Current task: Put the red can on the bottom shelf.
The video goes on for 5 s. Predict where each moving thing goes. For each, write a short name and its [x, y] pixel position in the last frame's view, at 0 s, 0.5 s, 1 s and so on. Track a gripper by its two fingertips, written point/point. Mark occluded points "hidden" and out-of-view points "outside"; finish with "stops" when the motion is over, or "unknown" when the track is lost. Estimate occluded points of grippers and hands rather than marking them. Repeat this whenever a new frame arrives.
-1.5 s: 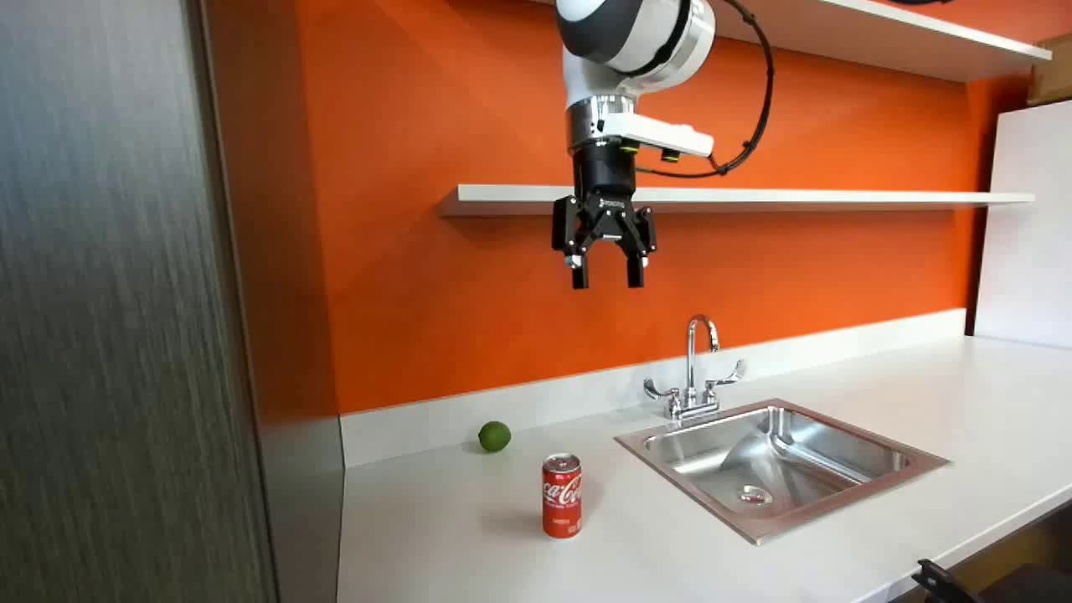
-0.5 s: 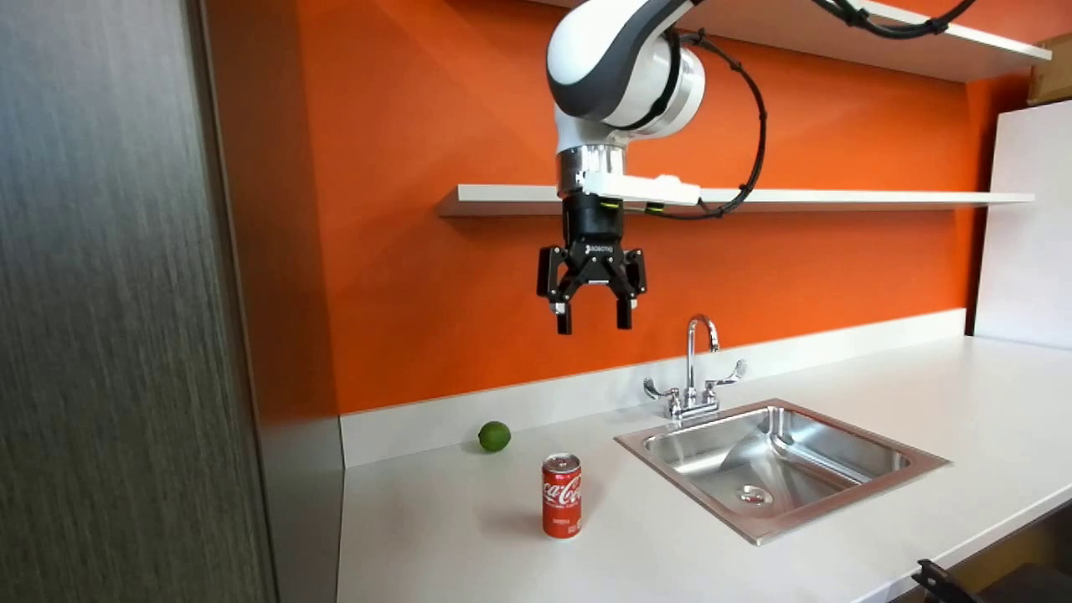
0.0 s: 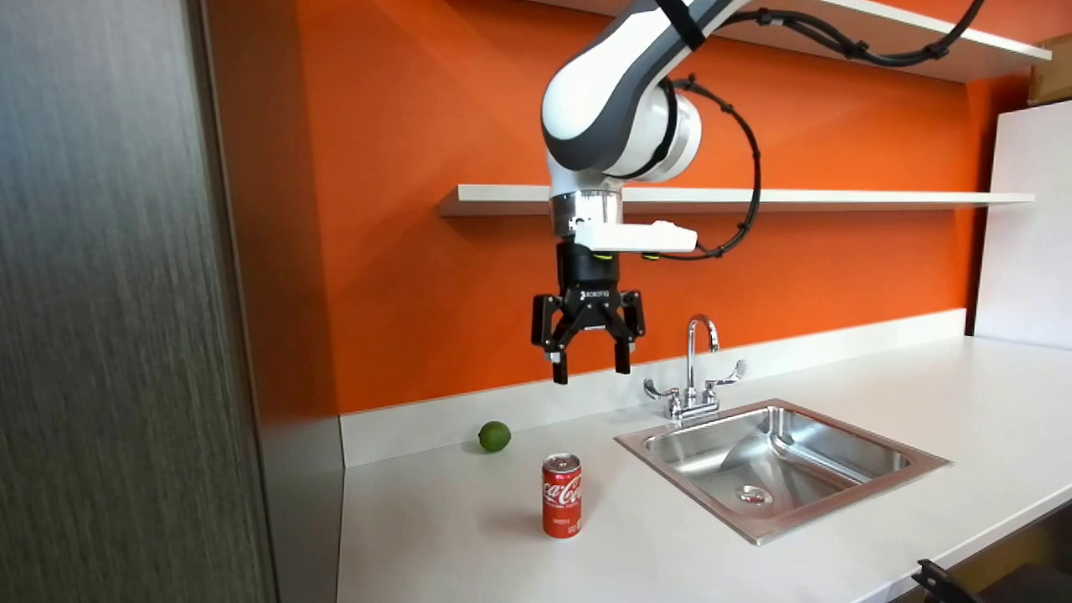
gripper: [619, 371]/[565, 381] [624, 412]/[570, 425] [623, 447]/[570, 463] [620, 479]/[566, 497] [609, 495]/[555, 513] [607, 498]/[553, 515] [600, 494]/[545, 510] [585, 484]/[529, 491] [593, 467]/[539, 472] [591, 466]/[537, 473] [589, 475]/[538, 484]

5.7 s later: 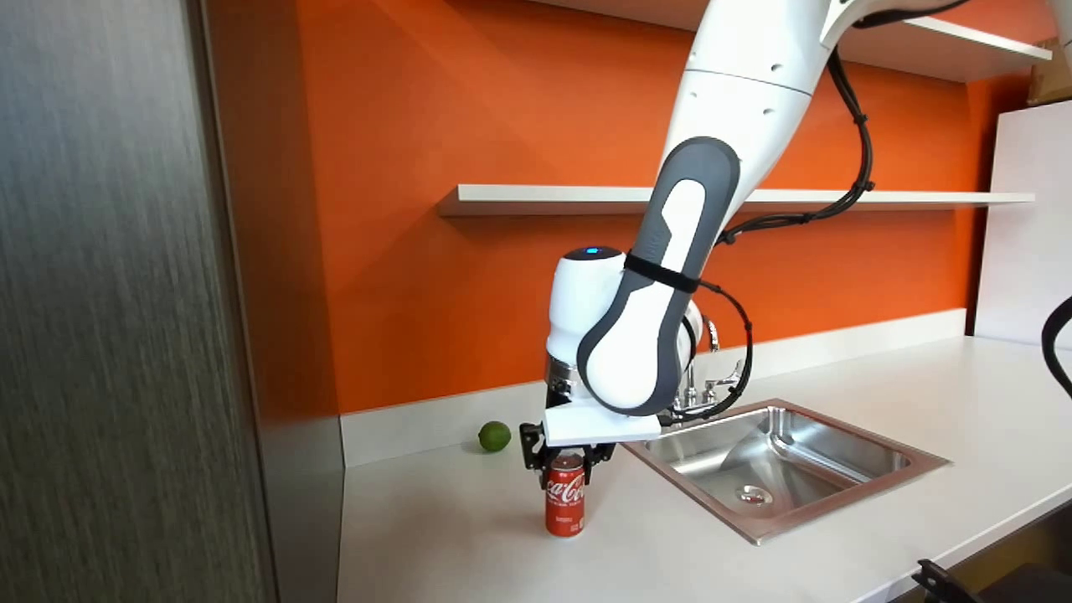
red Coca-Cola can: [565, 496] [566, 467] [582, 414] [587, 332] [589, 252] [585, 172] [571, 123] [553, 121] [539, 134] [535, 143] [531, 152]
gripper: [581, 480]/[544, 486] [581, 454]/[544, 459] [599, 402]/[561, 406] [606, 320]/[566, 320] [611, 242]/[569, 239] [606, 157]/[565, 152] [595, 109]/[556, 102] [567, 108]/[532, 103] [557, 128]/[524, 125] [553, 140]/[521, 138] [548, 144]/[516, 142]

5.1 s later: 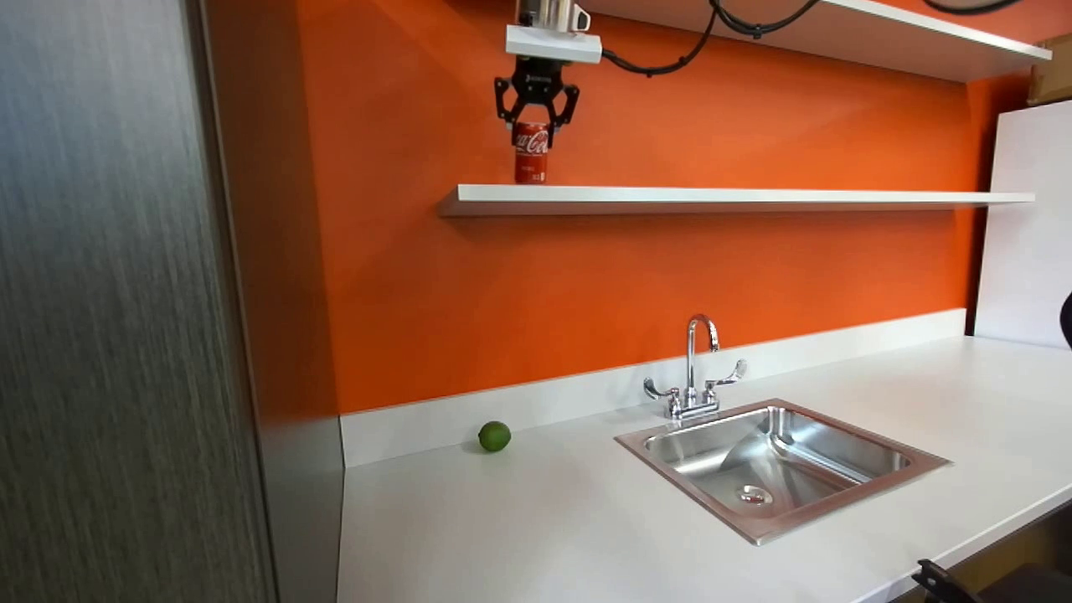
gripper: [547, 146]/[516, 144] [545, 151]/[514, 150] [549, 151]/[509, 149] [550, 149]/[504, 146] [546, 142]/[500, 139] [558, 129]/[509, 126] [583, 122]/[528, 118] [625, 153]/[564, 150] [659, 211]/[598, 214] [669, 266]/[619, 273] [667, 310]/[622, 318]

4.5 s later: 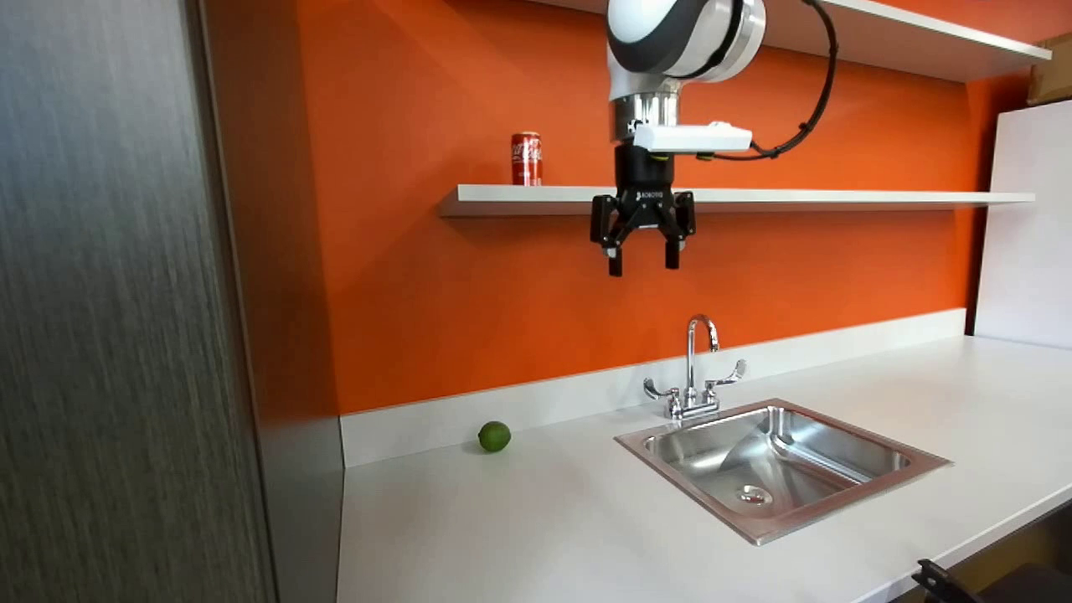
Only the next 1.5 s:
gripper: [669, 269]/[620, 276] [667, 312]/[622, 320] [671, 333]/[626, 342] [686, 361]/[639, 371]

